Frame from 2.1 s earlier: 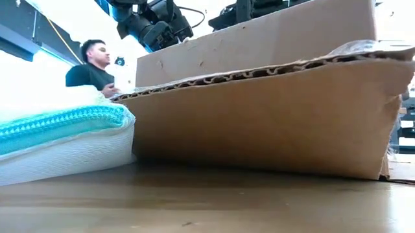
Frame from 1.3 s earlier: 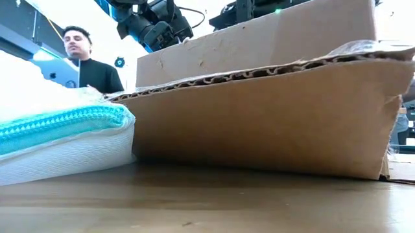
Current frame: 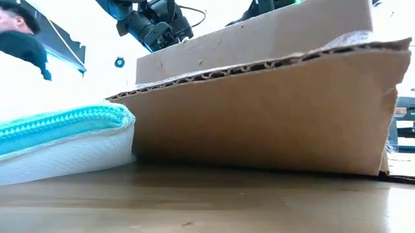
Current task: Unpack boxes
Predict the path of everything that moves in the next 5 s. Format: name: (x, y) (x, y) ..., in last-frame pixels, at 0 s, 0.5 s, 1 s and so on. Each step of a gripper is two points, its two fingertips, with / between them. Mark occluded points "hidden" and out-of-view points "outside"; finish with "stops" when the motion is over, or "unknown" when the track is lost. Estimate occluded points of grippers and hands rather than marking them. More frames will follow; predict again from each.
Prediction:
brown cardboard box: (264, 96) (263, 96) (265, 98) (266, 100) (265, 102) (266, 101) (272, 101) (281, 100) stops
dark box cutter: (267, 13) (261, 13) (257, 15) (253, 16) (254, 18) (257, 16) (263, 13) hidden hidden hidden hidden
robot's left gripper: (193, 87)/(190, 82) (194, 87)/(190, 82) (198, 81)/(195, 75) (210, 73)/(206, 70) (211, 84)/(206, 81) (208, 87)/(204, 84) (207, 89)/(204, 85) (205, 91)/(202, 88) (218, 60)/(216, 57) (222, 90)/(218, 88) (221, 92)/(217, 91)
robot's right gripper: (225, 37)/(227, 38) (222, 30)/(224, 31) (217, 36)/(220, 37) (216, 35)/(218, 36) (216, 37)/(219, 38) (219, 45)/(221, 45) (225, 42)/(227, 43) (236, 33)/(237, 34) (229, 35)/(231, 36) (230, 37)/(233, 39) (231, 37)/(234, 40)

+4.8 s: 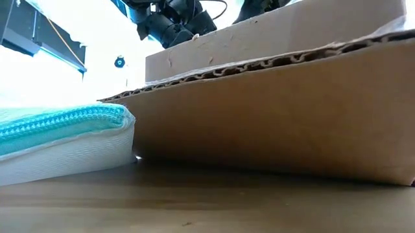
brown cardboard box: (280, 99) (278, 99) (276, 99) (274, 98) (274, 98) (274, 99) (270, 99) (267, 98) (251, 100) (240, 104) (237, 105)
dark box cutter: hidden hidden hidden hidden hidden hidden hidden hidden (303, 21) (299, 25) (312, 13)
robot's left gripper: (221, 91)/(217, 91) (222, 84)/(218, 82) (220, 76)/(216, 73) (218, 78)/(215, 75) (213, 87)/(211, 85) (214, 86)/(212, 84) (211, 90)/(210, 89) (206, 94)/(206, 94) (196, 96)/(199, 99) (207, 57)/(210, 55) (226, 71)/(229, 68)
robot's right gripper: (232, 38)/(235, 40) (223, 42)/(226, 44) (221, 29)/(225, 31) (225, 33)/(228, 35) (226, 30)/(229, 32) (225, 30)/(229, 32) (249, 25)/(251, 28) (276, 8)/(276, 11) outside (286, 10)/(286, 11) outside

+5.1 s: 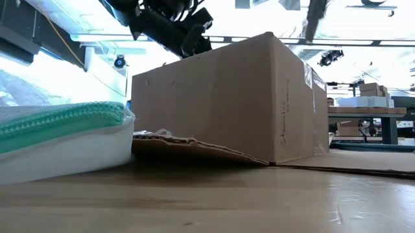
brown cardboard box: (236, 106) (236, 106) (232, 106) (247, 108) (256, 109) (254, 108) (252, 107) (259, 109) (267, 111) (265, 111) (269, 106)
clear bubble wrap sheet: (38, 97) (38, 97) (38, 97) (52, 96) (60, 97) (62, 98) (64, 98) (71, 99) (79, 100) (95, 100) (78, 97)
dark box cutter: (316, 10) (287, 14) (279, 31) (298, 29) (321, 15) (320, 15) (311, 21) (307, 21) (303, 22) (321, 13) hidden
robot's left gripper: (225, 72)/(228, 70) (225, 73)/(227, 70) (222, 77)/(225, 74) (216, 83)/(219, 81) (209, 100)/(214, 100) (208, 100)/(213, 100) (209, 57)/(213, 55) (223, 59)/(225, 56) (214, 91)/(218, 91) (211, 87)/(216, 87) (222, 25)/(221, 22)
robot's right gripper: outside (281, 3)/(282, 5) (269, 32)/(270, 33) (290, 21)/(290, 23) (309, 13)/(307, 17) outside outside (288, 9)/(287, 12) (296, 2)/(295, 6) outside outside

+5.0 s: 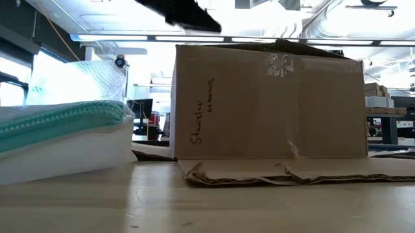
dark box cutter: hidden hidden hidden hidden hidden hidden (227, 23) (222, 22) (215, 22) hidden hidden
robot's left gripper: (221, 29)/(220, 26) outside outside outside outside outside outside (206, 20)/(206, 20) (201, 16)/(202, 15) outside outside
robot's right gripper: outside outside outside outside outside outside outside/(256, 1) (235, 19)/(234, 22) (220, 51)/(220, 51) outside/(207, 1) outside

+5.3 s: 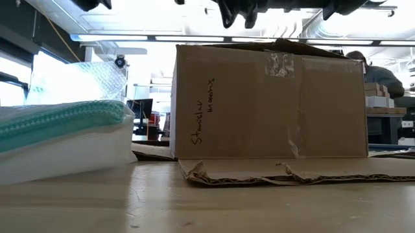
brown cardboard box: (269, 106) (270, 105) (271, 105) (272, 105) (272, 104) (270, 104) (270, 104) (270, 105) (261, 102) stops
robot's left gripper: outside outside (116, 37)/(116, 37) (141, 108)/(144, 108) (99, 157)/(100, 156) (91, 85)/(92, 83) (211, 21)/(211, 21) (234, 78)/(234, 78) (228, 84)/(228, 84) (224, 61)/(224, 61) (192, 17)/(192, 17)
robot's right gripper: outside/(207, 3) outside (223, 2)/(221, 11) (223, 7)/(222, 16) (225, 14)/(224, 24) outside/(244, 4) (291, 26)/(282, 24) (278, 59)/(274, 47) (298, 9)/(309, 9) outside outside

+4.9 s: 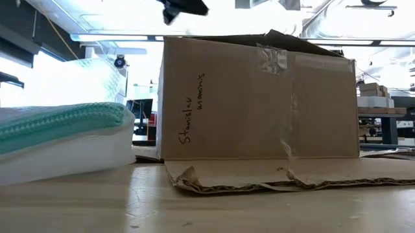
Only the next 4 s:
brown cardboard box: (258, 103) (259, 104) (265, 106) (268, 105) (269, 104) (269, 106) (264, 105) (258, 105) (257, 106)
clear bubble wrap sheet: (73, 95) (74, 95) (75, 96) (75, 96) (75, 96) (75, 96) (70, 96) (65, 97) (52, 101)
robot's left gripper: (209, 13)/(209, 13) (143, 59)/(143, 59) (169, 71)/(169, 71) (191, 41)/(191, 41) (213, 37)/(213, 37) (233, 57)/(233, 57) (230, 77)/(230, 77) (216, 89)/(216, 89) (201, 84)/(201, 84)
robot's right gripper: outside (237, 48)/(239, 52) (255, 70)/(257, 68) (280, 41)/(284, 37) (304, 21)/(309, 20) (331, 30)/(319, 31) (296, 54)/(298, 45) (315, 42)/(323, 40) (343, 68)/(349, 65)

